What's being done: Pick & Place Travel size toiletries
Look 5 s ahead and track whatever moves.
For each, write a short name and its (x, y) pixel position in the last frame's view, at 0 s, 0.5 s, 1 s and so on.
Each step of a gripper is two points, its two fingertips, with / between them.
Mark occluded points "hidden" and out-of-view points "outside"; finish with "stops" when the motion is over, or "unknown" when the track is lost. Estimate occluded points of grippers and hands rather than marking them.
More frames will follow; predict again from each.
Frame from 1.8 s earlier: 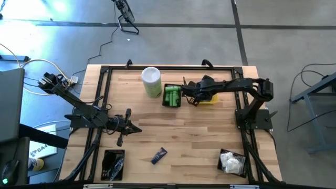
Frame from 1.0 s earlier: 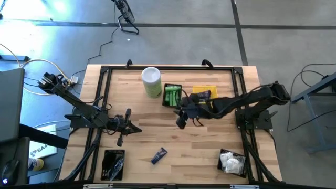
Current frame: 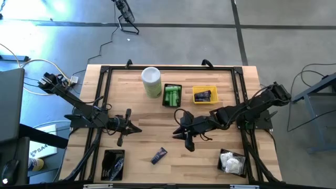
robot's right gripper: (174, 137)/(174, 134) (172, 128)/(172, 127) (172, 138)/(172, 138) (171, 135)/(171, 135) (177, 131)/(177, 131) (179, 130)/(179, 130) (196, 124)/(196, 124) stops

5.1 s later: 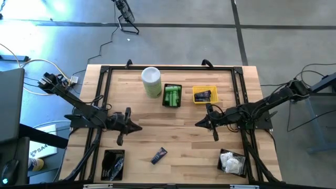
robot's left gripper: (142, 129)/(142, 129) (150, 130)/(150, 130) (158, 132)/(158, 132) (164, 134)/(164, 134) (168, 140)/(168, 140) (167, 145)/(167, 145) (162, 152)/(162, 152) (154, 160)/(154, 160) (152, 163)/(152, 163) (151, 158)/(154, 166) (156, 155)/(161, 164)

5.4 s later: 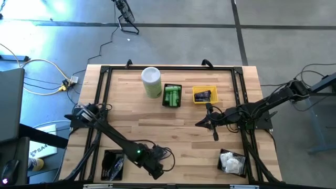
dark blue toiletry tube: (159, 155) hidden hidden hidden hidden hidden hidden hidden hidden hidden (179, 134)
robot's left gripper: (153, 159)/(159, 167) (152, 159)/(157, 167) (157, 161)/(163, 169) (157, 159)/(164, 165) (157, 159)/(165, 164) (157, 160)/(164, 165) (157, 160)/(163, 164) (157, 160)/(161, 163) (159, 156)/(163, 159) (167, 141)/(169, 145) (171, 138)/(173, 142)

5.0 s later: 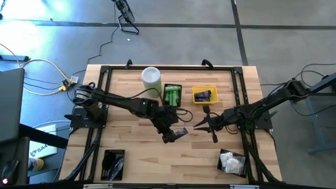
robot's left gripper: (171, 138)/(173, 142) (172, 139)/(174, 143) (172, 139)/(174, 142) (173, 139)/(174, 142) (172, 139)/(174, 142) (173, 138)/(174, 142) (173, 136)/(175, 141) (173, 136)/(175, 142) (174, 132)/(174, 139) (173, 132)/(172, 140) (169, 123)/(166, 132)
robot's right gripper: (194, 129)/(194, 127) (192, 133)/(190, 125) (188, 138)/(185, 130) (186, 136)/(184, 131) (184, 132)/(184, 132) stops

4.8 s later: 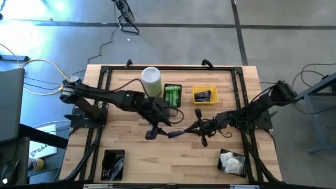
dark blue toiletry tube: (177, 133) (176, 131) (175, 122) (179, 109) (190, 97) (196, 96) stops
robot's left gripper: (171, 126)/(168, 135) (168, 125)/(165, 133) (159, 125)/(156, 133) (152, 124)/(149, 133) (149, 125)/(145, 133) stops
robot's right gripper: (184, 132)/(184, 132) (184, 131)/(184, 131) (183, 123)/(183, 123) (186, 112)/(186, 112) (195, 101)/(195, 101) (201, 100)/(201, 100) (203, 98)/(203, 98) (203, 97)/(206, 95) (201, 97)/(203, 94) (194, 107)/(194, 106) (193, 107)/(193, 107)

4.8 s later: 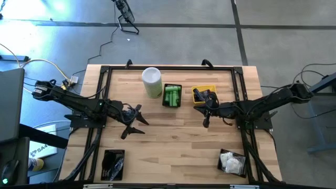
robot's left gripper: (149, 125)/(145, 133) (149, 125)/(145, 133) (152, 113)/(151, 122) (152, 111)/(152, 114) (150, 116)/(150, 117) (151, 114)/(151, 115) (146, 112)/(146, 114) (141, 110)/(141, 112) (136, 109)/(136, 111) (131, 109)/(131, 110) (129, 110)/(129, 111)
robot's right gripper: (194, 107)/(194, 107) (192, 105)/(192, 105) (192, 107)/(192, 107) (191, 109)/(191, 109) (191, 108)/(191, 108) (191, 107)/(191, 107) (194, 107)/(194, 107) (200, 105)/(200, 105) (203, 103)/(203, 103) stops

